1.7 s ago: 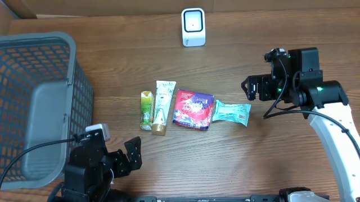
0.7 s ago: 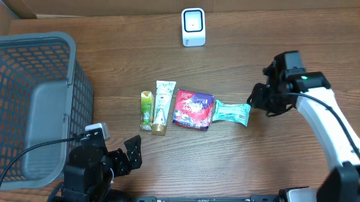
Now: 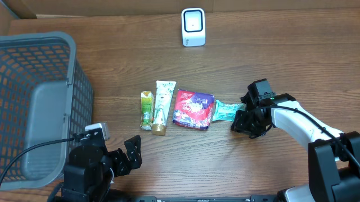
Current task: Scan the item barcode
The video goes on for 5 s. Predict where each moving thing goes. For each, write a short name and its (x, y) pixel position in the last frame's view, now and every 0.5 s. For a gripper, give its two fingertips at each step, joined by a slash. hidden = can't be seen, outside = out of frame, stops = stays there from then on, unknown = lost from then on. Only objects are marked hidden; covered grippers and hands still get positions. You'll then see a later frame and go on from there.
teal wipes packet: (231, 113) (232, 111) (232, 110) (232, 108) (230, 105) (229, 100) (228, 99) (225, 94) (223, 93) (223, 93) (223, 85)
right gripper: (232, 128)/(236, 125) (233, 119)/(239, 119) (235, 110)/(241, 113) (237, 105)/(244, 111) (237, 103)/(243, 109) (236, 97)/(242, 103) (234, 100)/(240, 106) (235, 96)/(239, 102) (234, 92)/(237, 99) (227, 90)/(232, 98) (226, 82)/(231, 88)

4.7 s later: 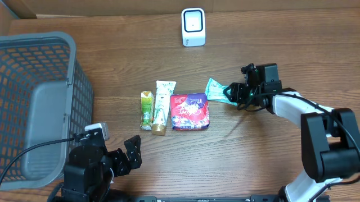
teal wipes packet: (223, 93) (223, 79) (223, 66) (222, 55) (218, 49) (210, 17) hidden (206, 4) (200, 12) (201, 17) (202, 23)
right gripper: (224, 91)/(229, 98) (228, 76)/(232, 82) (232, 61)/(235, 65) (232, 49)/(236, 53) (228, 42)/(232, 46) (213, 16)/(217, 19) (197, 1)/(203, 2) (201, 3)/(206, 5) (198, 9)/(203, 12) (200, 17)/(204, 20) (201, 24)/(205, 27)

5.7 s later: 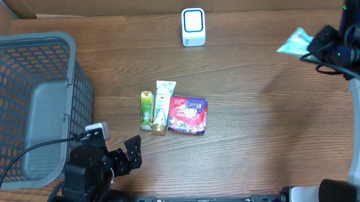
teal wipes packet: (300, 46) (314, 94) (322, 107) (322, 110) stops
purple and pink pack: (187, 115) (187, 115) (187, 115) (187, 115) (187, 115) (196, 114) (219, 112) (242, 110) (235, 115) (218, 119) (207, 121)
right gripper: (308, 47)/(311, 50) (319, 93)/(321, 100) (287, 80)/(293, 84) (238, 81)/(245, 84) (201, 104)/(205, 107) (208, 108)/(213, 111) (224, 108)/(230, 112) (240, 109)/(247, 113) (229, 114)/(236, 119) (200, 123)/(209, 123) (186, 120)/(195, 116)

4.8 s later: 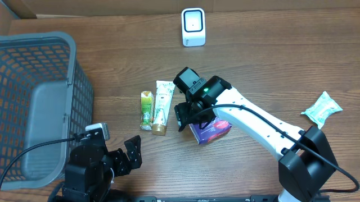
purple and pink pack: (207, 121) (207, 121) (207, 121) (207, 121) (207, 120) (206, 110) (215, 81) (221, 52) (220, 33) hidden hidden
right gripper: (180, 130)/(191, 125) (195, 105)/(200, 104) (218, 103)/(222, 105) (209, 114)/(217, 113) (210, 118)/(216, 116) (212, 107)/(216, 107) (219, 81)/(223, 83) (225, 55)/(228, 58) (224, 38)/(228, 42) outside outside

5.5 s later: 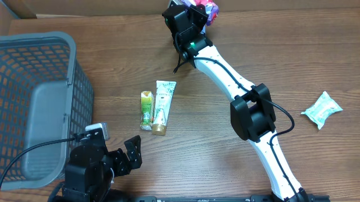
purple and pink pack: (201, 10) (199, 20) (205, 21) (280, 51) (298, 84) (300, 89) (303, 94) stops
white tube with gold cap: (163, 107) (163, 107) (163, 107) (163, 107) (163, 107) (163, 107) (163, 107) (163, 107) (166, 107) (174, 107) (199, 99)
right gripper: (198, 8)/(204, 12) (197, 17)/(203, 21) (200, 18)/(206, 21) (277, 49)/(281, 53) (294, 75)/(297, 80) (250, 74)/(255, 78) (207, 72)/(212, 76) (177, 90)/(183, 97) (164, 106)/(171, 113) (171, 110)/(181, 114) (195, 101)/(205, 104)

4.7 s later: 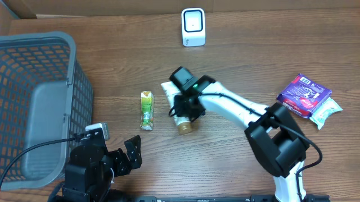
white tube with gold cap: (178, 107) (193, 100) (181, 104) (178, 115) (177, 120) (182, 117) (187, 115) (181, 122) (175, 126) (176, 129) (176, 132)
right gripper: (174, 111)/(184, 114) (192, 102)/(201, 105) (185, 105)/(190, 107) (191, 101)/(196, 102) (181, 118)/(191, 115) (185, 124)/(195, 119) (205, 100)/(210, 101) (205, 96)/(214, 102) (195, 106)/(210, 112) (182, 113)/(199, 122) (172, 117)/(191, 130)

